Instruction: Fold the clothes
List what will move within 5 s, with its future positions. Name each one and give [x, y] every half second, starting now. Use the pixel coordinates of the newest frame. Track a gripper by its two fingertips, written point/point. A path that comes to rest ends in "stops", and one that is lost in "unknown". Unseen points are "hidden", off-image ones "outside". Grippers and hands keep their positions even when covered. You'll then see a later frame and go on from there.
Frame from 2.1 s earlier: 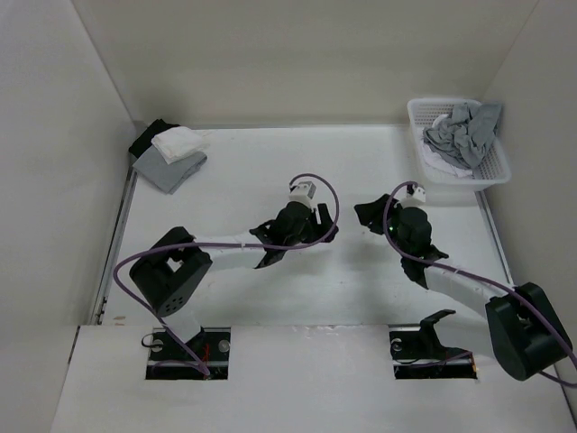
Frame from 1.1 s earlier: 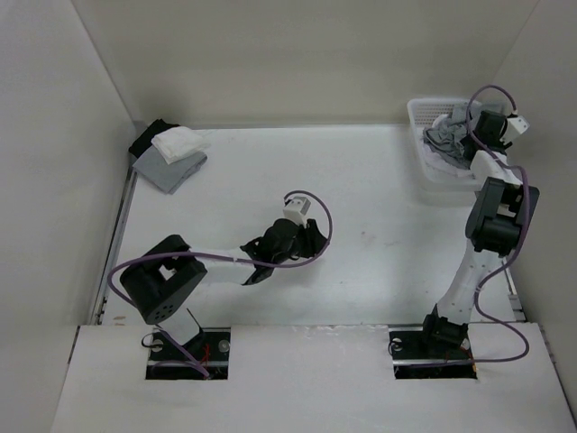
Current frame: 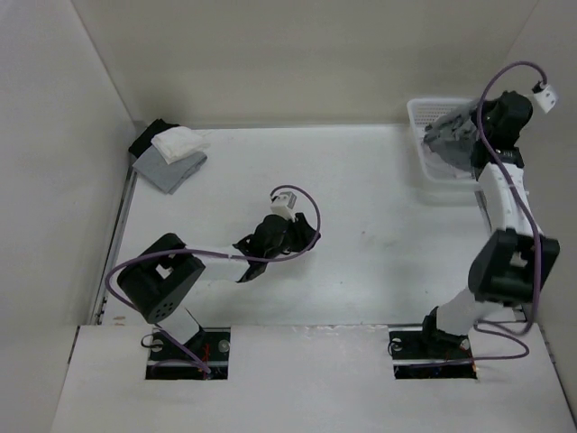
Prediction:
grey tank top: [459, 133] [411, 157] [353, 212] [337, 226] [337, 226] [325, 221] [314, 219] stops
robot's left gripper: [310, 233]/[319, 234] [271, 198]/[280, 196] [248, 216]/[256, 212] [288, 236]/[295, 236] [292, 264]/[305, 265] [294, 244]/[296, 244] [249, 223]/[256, 220] [246, 270]/[254, 268] [247, 272]/[255, 269] [254, 271]/[262, 268] [256, 268]/[259, 267]
robot's right gripper: [484, 101]/[484, 101] [462, 58]/[462, 58] [326, 162]/[330, 165] [339, 208]/[339, 208] [371, 237]/[378, 241] [377, 247]/[383, 250] [349, 237]/[352, 237] [346, 242]/[351, 244] [342, 248]/[347, 250] [342, 250]/[347, 252] [336, 265]/[345, 267]

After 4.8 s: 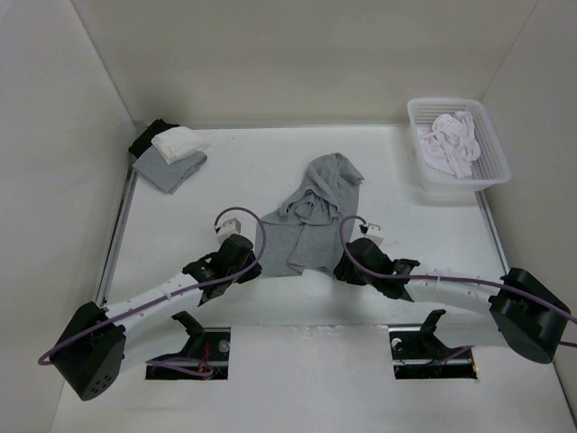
grey tank top: [314, 219] [314, 219] [314, 219] [317, 224] [324, 231] [305, 216] [287, 200] [288, 168] [285, 171] [276, 225] [278, 207]
robot's left gripper: [258, 267]/[260, 266] [258, 268]/[261, 267] [257, 265]/[260, 265] [253, 257]/[256, 256] [181, 152]/[182, 152] [163, 93]/[165, 91] [189, 84]/[190, 82] [133, 25]/[135, 23] [195, 209]/[197, 207] [196, 220]/[198, 218] [202, 128]/[206, 123]
robot's right gripper: [335, 270]/[344, 272] [332, 270]/[335, 271] [339, 271]/[339, 271] [354, 264]/[354, 264] [467, 162]/[467, 162] [437, 98]/[437, 98] [381, 57]/[381, 57] [438, 25]/[438, 25] [368, 243]/[368, 243] [357, 252]/[357, 252] [352, 126]/[352, 126]

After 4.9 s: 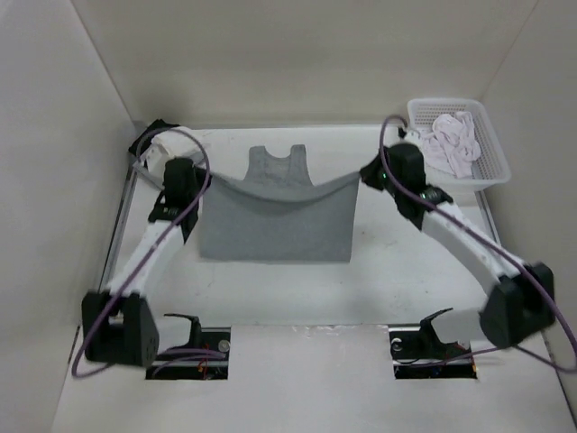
grey tank top: [278, 211] [279, 195] [279, 185] [279, 185] [279, 185] [280, 187] [280, 205] [282, 243] [285, 232] [288, 209] [288, 221]
robot's left gripper: [202, 171]/[204, 169] [206, 158]/[213, 150] [200, 233]/[208, 222] [207, 230]/[209, 226] [206, 229]/[207, 227] [206, 225]/[207, 224] [187, 190]/[187, 188] [181, 173]/[182, 172] [218, 173]/[219, 171] [211, 184]/[212, 183] [202, 225]/[203, 223]
robot's right gripper: [361, 169]/[361, 169] [346, 145]/[354, 148] [346, 215]/[347, 215] [346, 233]/[355, 237] [345, 224]/[349, 227] [343, 221]/[343, 221] [368, 215]/[368, 215] [390, 185]/[390, 185] [354, 165]/[354, 165] [368, 185]/[368, 185] [365, 234]/[365, 234]

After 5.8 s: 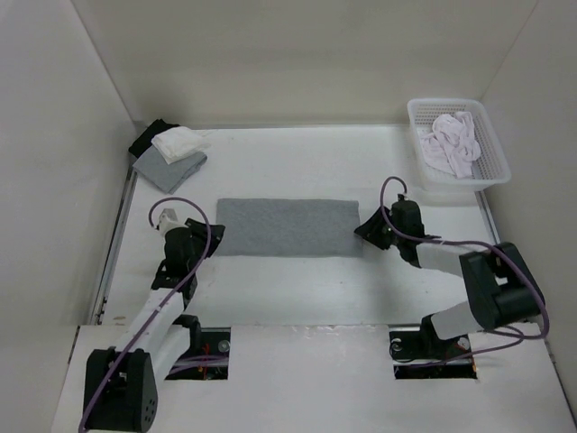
robot's left gripper: [217, 231]/[221, 226] [242, 220]/[247, 216] [252, 216]/[257, 212] [226, 215]/[230, 210] [266, 227]/[272, 223] [267, 235]/[273, 231] [267, 238]/[273, 234] [265, 239]/[271, 236] [266, 229]/[272, 225] [271, 248]/[277, 245] [262, 230]/[270, 226]
robot's right gripper: [356, 231]/[362, 235] [366, 219]/[366, 219] [328, 195]/[328, 195] [256, 223]/[266, 222] [293, 215]/[301, 215] [284, 224]/[290, 225] [288, 228]/[289, 229] [259, 187]/[264, 188] [289, 212]/[289, 212] [306, 241]/[306, 241] [303, 224]/[312, 225]

